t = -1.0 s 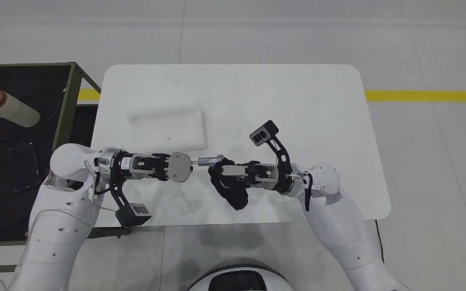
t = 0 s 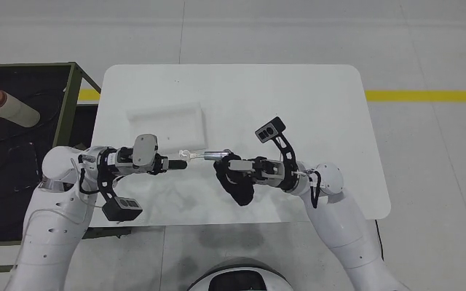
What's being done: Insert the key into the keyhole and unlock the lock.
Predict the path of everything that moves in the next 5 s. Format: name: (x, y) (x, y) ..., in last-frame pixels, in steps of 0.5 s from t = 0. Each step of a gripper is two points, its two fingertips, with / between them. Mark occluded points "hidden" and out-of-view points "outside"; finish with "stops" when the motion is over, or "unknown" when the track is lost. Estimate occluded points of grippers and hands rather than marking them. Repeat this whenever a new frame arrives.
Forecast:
small silver key: (191, 155) (189, 159) (188, 162) (187, 154) (187, 150) (186, 145) (187, 148) (192, 144) (204, 137) (208, 138) (208, 141)
black chain lock with silver cylinder: (232, 176) (230, 180) (229, 180) (226, 176) (225, 172) (224, 168) (223, 170) (227, 167) (239, 161) (242, 162) (241, 166)
robot's left gripper: (155, 151)/(187, 168) (181, 160)/(189, 165) (189, 164)/(189, 164) (190, 155)/(190, 155) (191, 152)/(192, 152) (192, 146)/(192, 147) (195, 150)/(195, 150) (180, 147)/(196, 160) (156, 130)/(184, 164) (150, 97)/(181, 161) (155, 87)/(165, 158)
robot's right gripper: (227, 168)/(227, 168) (225, 171)/(225, 172) (222, 172)/(222, 173) (221, 169)/(220, 169) (219, 165)/(218, 165) (217, 161)/(217, 161) (215, 164)/(214, 164) (222, 157)/(222, 158) (241, 147)/(240, 147) (238, 152)/(238, 152) (242, 153)/(241, 153)

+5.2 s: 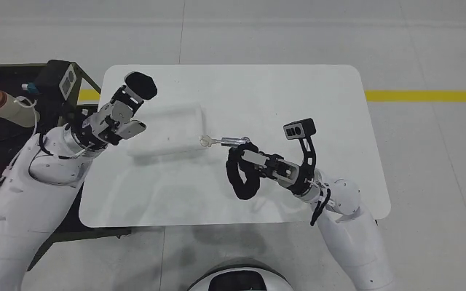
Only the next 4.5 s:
small silver key: (209, 141) (207, 143) (202, 146) (200, 149) (202, 151) (204, 153) (203, 156) (209, 154) (224, 147) (239, 140)
black chain lock with silver cylinder: (242, 167) (240, 170) (237, 172) (236, 173) (236, 174) (237, 174) (238, 176) (240, 177) (243, 179) (247, 180)
robot's left gripper: (151, 79)/(144, 131) (183, 113)/(162, 124) (197, 153)/(174, 143) (201, 151)/(198, 150) (200, 151)/(200, 151) (210, 159)/(210, 159) (210, 163)/(210, 164) (210, 159)/(210, 167) (203, 139)/(200, 191) (178, 116)/(178, 163)
robot's right gripper: (241, 156)/(240, 156) (240, 157)/(239, 157) (233, 161)/(232, 161) (231, 161)/(230, 161) (230, 161)/(230, 161) (235, 164)/(234, 164) (235, 161)/(234, 161) (237, 155)/(236, 155) (242, 134)/(242, 134) (240, 134)/(256, 137)

